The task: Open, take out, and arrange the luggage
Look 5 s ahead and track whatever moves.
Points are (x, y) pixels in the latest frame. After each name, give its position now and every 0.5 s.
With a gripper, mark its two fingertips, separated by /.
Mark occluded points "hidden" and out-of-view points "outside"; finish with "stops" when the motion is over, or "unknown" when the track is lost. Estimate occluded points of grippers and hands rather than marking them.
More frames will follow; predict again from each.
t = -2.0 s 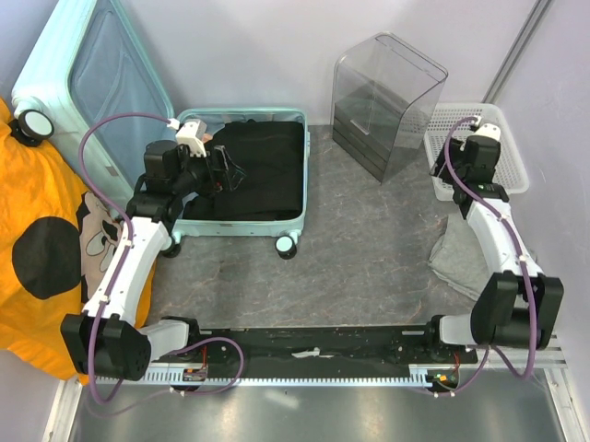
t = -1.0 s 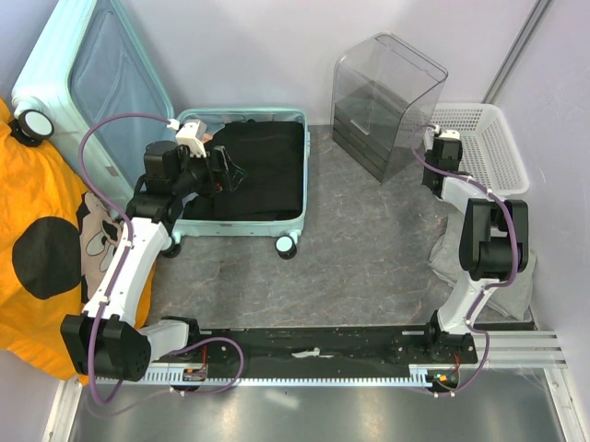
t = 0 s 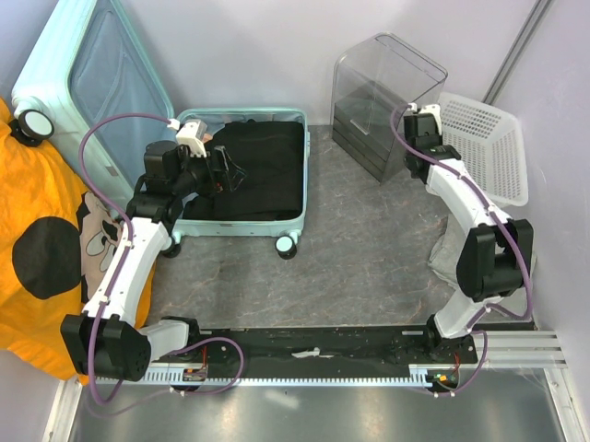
white perforated basket: (478, 150) (473, 161) (441, 206) (382, 216) (373, 217) (362, 224) stops
clear plastic drawer organizer: (387, 106) (387, 106) (387, 106) (380, 102) (380, 102) (380, 102) (380, 102) (384, 101) (394, 99) (410, 99) (411, 100)
robot's right gripper: (436, 162)/(440, 162) (436, 166)/(440, 166) (416, 204)/(419, 204) (358, 241)/(362, 240) (333, 251)/(337, 250) (307, 251)/(333, 247) (297, 168)/(326, 164) (327, 155)/(352, 151) (361, 157)/(386, 153) (391, 152)/(417, 151) (380, 152)/(407, 153)

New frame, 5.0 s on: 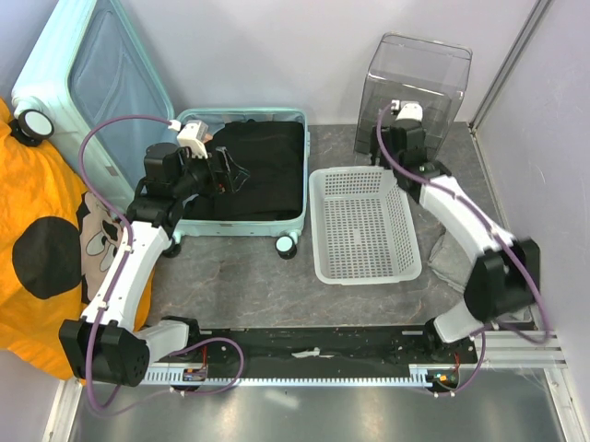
white perforated basket: (363, 225) (358, 231) (350, 239) (349, 239) (354, 226) (359, 202) (355, 192) stops
robot's left gripper: (224, 170)/(248, 172) (224, 171)/(248, 173) (224, 171)/(248, 173) (224, 171)/(248, 173) (224, 171)/(248, 173) (224, 171)/(248, 172) (224, 171)/(248, 173) (221, 174)/(246, 174) (200, 181)/(223, 175) (207, 198)/(227, 187) (228, 197)/(237, 190)
robot's right gripper: (374, 153)/(402, 154) (322, 221)/(342, 222) (310, 239)/(326, 240) (331, 223)/(351, 225) (335, 192)/(355, 195) (327, 172)/(347, 175) (326, 162)/(345, 169) (324, 159)/(345, 164) (262, 155)/(286, 152) (267, 175)/(292, 170) (261, 179)/(286, 174)

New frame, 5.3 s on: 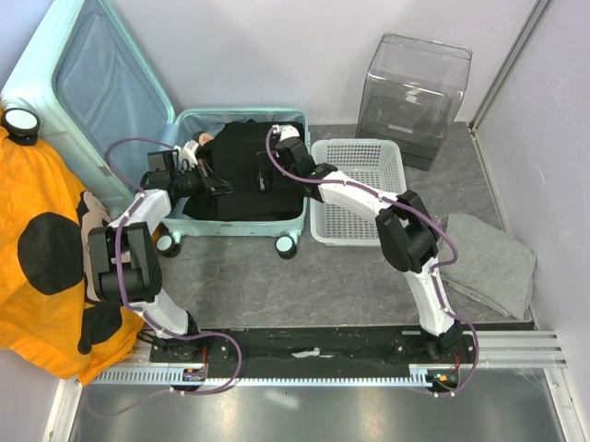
black garment: (249, 172) (242, 172) (238, 171) (237, 171) (237, 172) (237, 172) (237, 172) (237, 172) (239, 174) (244, 173) (256, 172)
robot's left gripper: (235, 189)/(235, 189) (213, 185)/(213, 185) (205, 185)/(205, 185) (203, 185)/(203, 185) (202, 184)/(202, 184) (201, 184)/(201, 184) (201, 183)/(201, 183) (201, 183)/(201, 183) (204, 184)/(204, 184) (192, 186)/(201, 175) (185, 186)/(196, 174)
robot's right gripper: (261, 180)/(286, 175) (261, 169)/(286, 166) (265, 167)/(290, 167) (264, 166)/(290, 167) (260, 173)/(287, 176) (264, 174)/(290, 181) (265, 172)/(291, 180) (262, 177)/(282, 185) (272, 180)/(272, 180) (278, 171)/(278, 171) (297, 168)/(297, 168)

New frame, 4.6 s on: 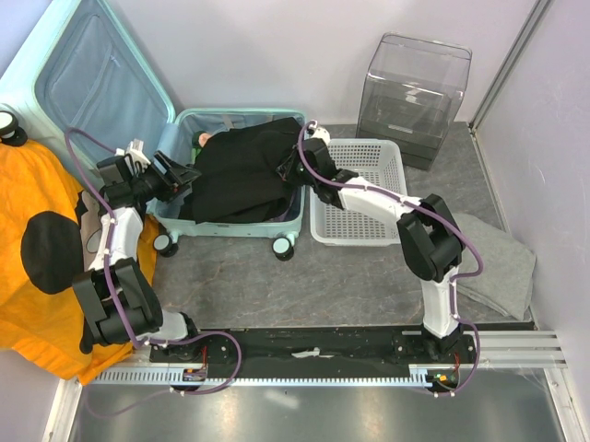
black garment: (245, 172) (260, 172) (275, 175) (294, 180) (314, 186) (346, 190) (356, 191) (362, 192) (365, 192) (367, 195) (369, 199)
robot's left gripper: (188, 184)/(198, 173) (185, 186)/(196, 174) (185, 186)/(197, 174) (218, 185)/(232, 177) (246, 186)/(260, 183) (254, 181)/(269, 178) (247, 178)/(263, 175) (236, 173)/(255, 173) (235, 177)/(255, 176) stops
robot's right gripper: (283, 169)/(283, 169) (303, 165)/(303, 165) (324, 172)/(324, 172) (344, 180)/(344, 180) (366, 184)/(366, 184) (394, 194)/(394, 194) (408, 199)/(408, 199) (418, 193)/(418, 193) (412, 191)/(433, 197) (371, 157)/(398, 160) (356, 204)/(381, 207)

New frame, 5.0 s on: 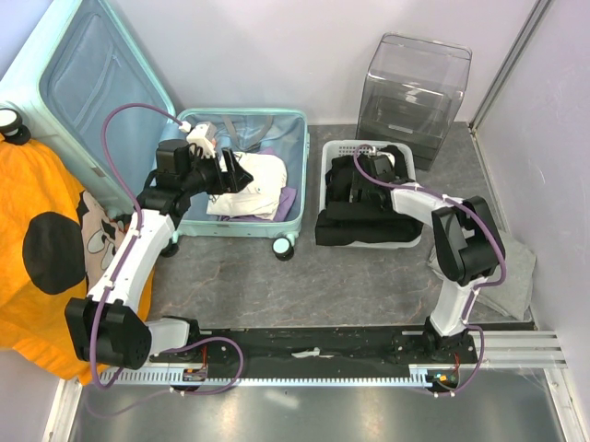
robot's left gripper: (231, 177)/(251, 177) (230, 177)/(251, 177) (231, 178)/(252, 178) (230, 177)/(251, 177) (230, 177)/(251, 177) (230, 177)/(251, 177) (230, 177)/(251, 177) (230, 177)/(251, 177) (229, 177)/(250, 177) (230, 180)/(251, 180) (207, 183)/(224, 178)
robot's right gripper: (356, 204)/(381, 207) (364, 191)/(389, 194) (367, 230)/(382, 233) (362, 230)/(378, 231) (337, 208)/(349, 208) (338, 225)/(346, 224) (337, 234)/(345, 233) (359, 181)/(384, 180) (387, 176)/(398, 176) (373, 163)/(398, 165) (310, 157)/(334, 154)

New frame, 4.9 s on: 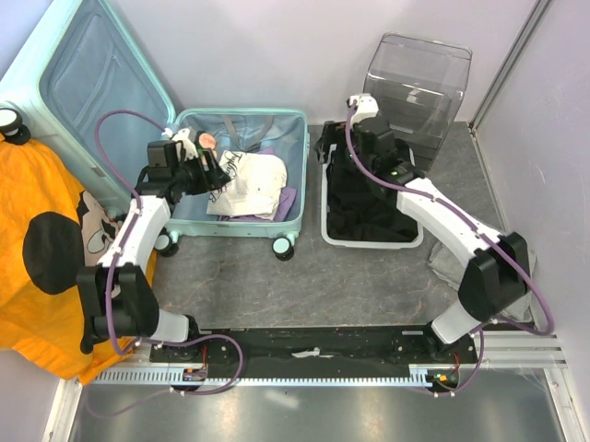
white shirt with black lettering: (247, 185) (247, 185) (247, 185) (247, 185) (247, 184) (248, 180) (249, 175) (249, 172) (248, 179) (246, 183) (246, 183)
robot's left gripper: (211, 182)/(230, 178) (207, 165)/(217, 162) (214, 178)/(223, 176) (218, 178)/(222, 177) (222, 175)/(222, 175) (229, 160)/(229, 160) (232, 152)/(232, 152) (234, 144)/(234, 144) (234, 150)/(234, 150) (229, 167)/(229, 167) (217, 176)/(230, 172)
robot's right gripper: (316, 145)/(341, 142) (304, 176)/(325, 173) (306, 176)/(327, 173) (306, 182)/(328, 179) (306, 184)/(327, 182) (304, 186)/(325, 183) (294, 191)/(316, 188) (289, 189)/(310, 187) stops

